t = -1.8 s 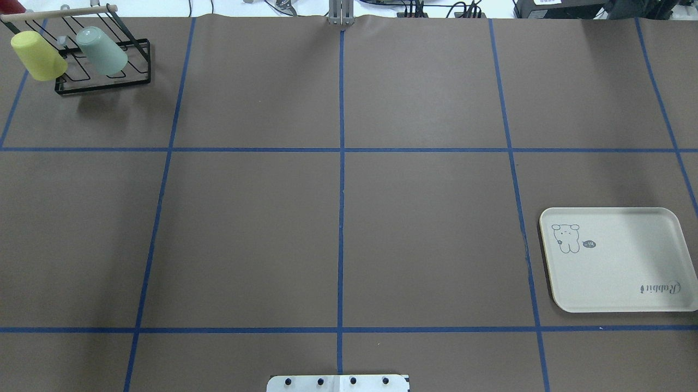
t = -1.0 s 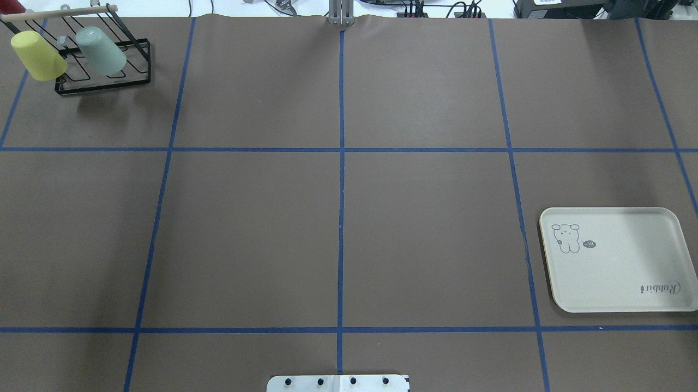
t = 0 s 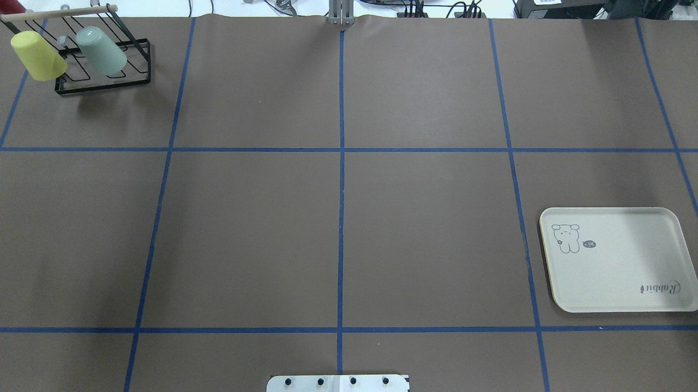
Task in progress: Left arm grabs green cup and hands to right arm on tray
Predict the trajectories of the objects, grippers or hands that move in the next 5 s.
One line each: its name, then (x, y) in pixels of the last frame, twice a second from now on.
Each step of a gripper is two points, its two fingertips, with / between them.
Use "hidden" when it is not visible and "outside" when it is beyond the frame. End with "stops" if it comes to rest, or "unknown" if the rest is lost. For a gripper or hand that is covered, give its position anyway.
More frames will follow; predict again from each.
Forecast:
robot's left gripper: outside outside outside/(47, 65) (54, 52)/(99, 50) (70, 53)/(115, 51) (73, 49)/(115, 46) (72, 44)/(114, 41) (73, 38)/(115, 36) (75, 38)/(116, 36) (77, 40)/(116, 38) (84, 33)/(113, 31)

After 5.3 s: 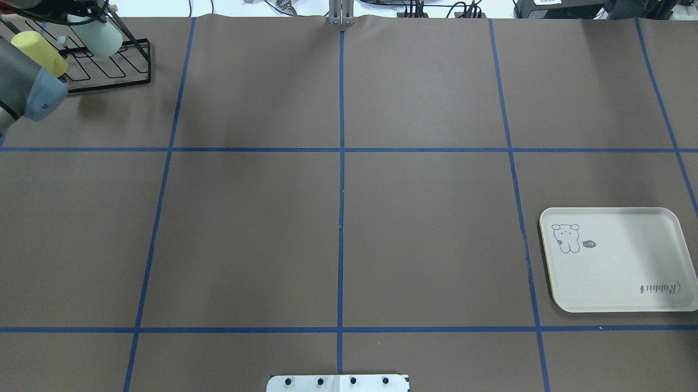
pale green cup: (96, 33) (62, 21) (116, 42) (181, 66) (230, 78) (260, 59) (305, 65) (324, 78) (345, 87) (359, 95) (368, 104)
robot's left gripper: (70, 20)/(100, 17) outside (49, 14)/(83, 2) (151, 62)/(180, 37) (208, 83)/(231, 49) (240, 71)/(256, 28) (289, 84)/(295, 31) (315, 108)/(318, 52) (330, 115)/(333, 58) (347, 125)/(351, 68) (353, 133)/(357, 77)
robot's right gripper: outside outside outside (628, 120)/(662, 115) (564, 94)/(591, 106) (491, 80)/(511, 109) (427, 80)/(442, 121) (397, 89)/(403, 134) (389, 85)/(393, 131) (380, 96)/(383, 127) (380, 99)/(381, 120)

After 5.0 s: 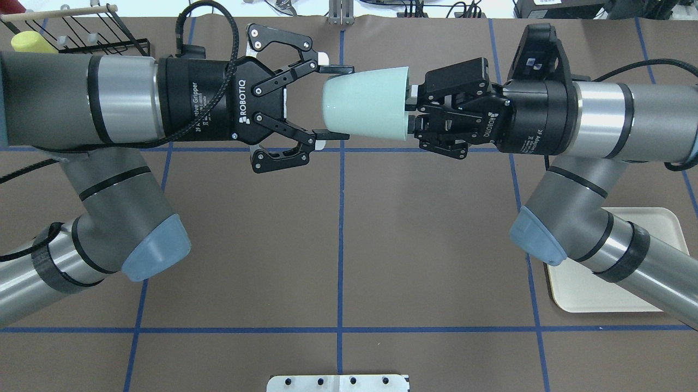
pale green cup: (368, 103) (374, 108) (393, 93) (437, 107) (507, 141) (573, 177) (622, 185) (637, 203) (638, 225) (636, 232) (633, 238)
robot's left gripper: (353, 133)/(357, 77) (353, 142)/(359, 73) (346, 139)/(350, 56) (325, 102)/(325, 16) (305, 82)/(312, 3) (287, 87)/(311, 22) (253, 83)/(285, 31) (239, 85)/(273, 39) stops
robot's right gripper: (380, 99)/(381, 120) (381, 104)/(381, 113) (385, 108)/(385, 111) (428, 119)/(427, 121) (503, 150)/(503, 152) (582, 181)/(583, 181) (634, 189)/(636, 190) (656, 214)/(658, 214) (642, 225)/(644, 225) (640, 236)/(642, 236) (635, 239)/(643, 239)

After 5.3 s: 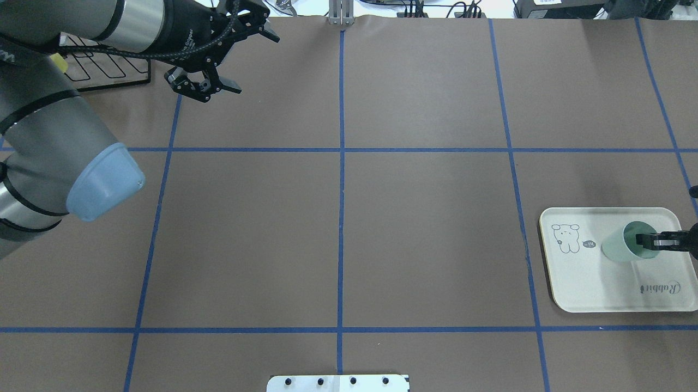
robot's left gripper: (241, 86)/(276, 39) (240, 85)/(275, 39) (182, 96)/(224, 69) (36, 114)/(85, 115) outside outside outside outside stops
robot's right gripper: (628, 239)/(652, 238) (643, 225)/(682, 224) (697, 182)/outside outside outside outside outside outside outside outside outside

